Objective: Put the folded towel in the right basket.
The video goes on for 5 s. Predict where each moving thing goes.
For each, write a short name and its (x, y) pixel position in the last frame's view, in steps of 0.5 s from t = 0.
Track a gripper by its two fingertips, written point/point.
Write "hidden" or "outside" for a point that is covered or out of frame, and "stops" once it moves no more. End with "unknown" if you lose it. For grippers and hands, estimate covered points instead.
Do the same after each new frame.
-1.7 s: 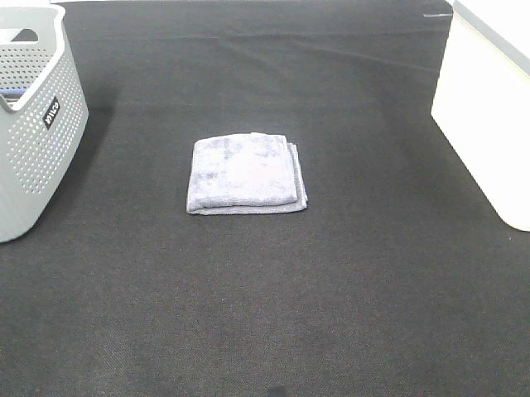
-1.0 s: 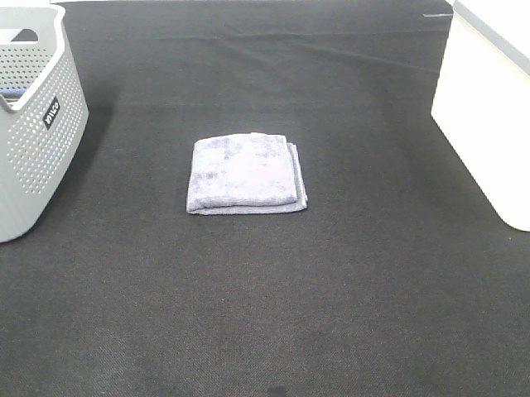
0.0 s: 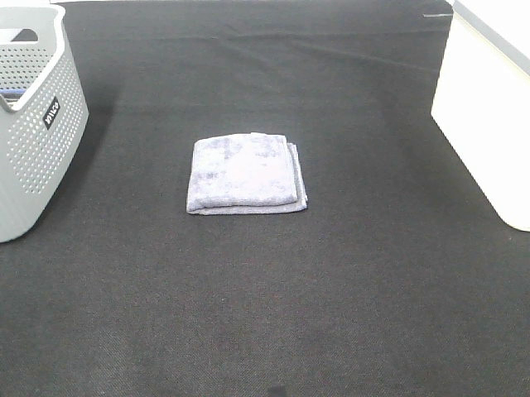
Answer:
black robot gripper: outside outside outside outside outside outside outside outside (314, 90)/(365, 96) (283, 141)/(326, 153) (277, 164)/(318, 172)

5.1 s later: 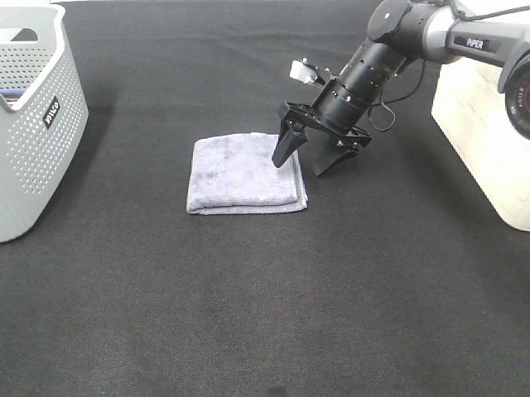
folded lavender towel: (246, 174) (246, 174) (246, 174) (268, 138) (334, 59) hidden (513, 31) hidden hidden hidden hidden
black robot gripper: (277, 166)/(317, 175) (276, 171)/(300, 174) (275, 175)/(283, 173) (280, 119)/(285, 117) outside outside outside outside outside outside outside

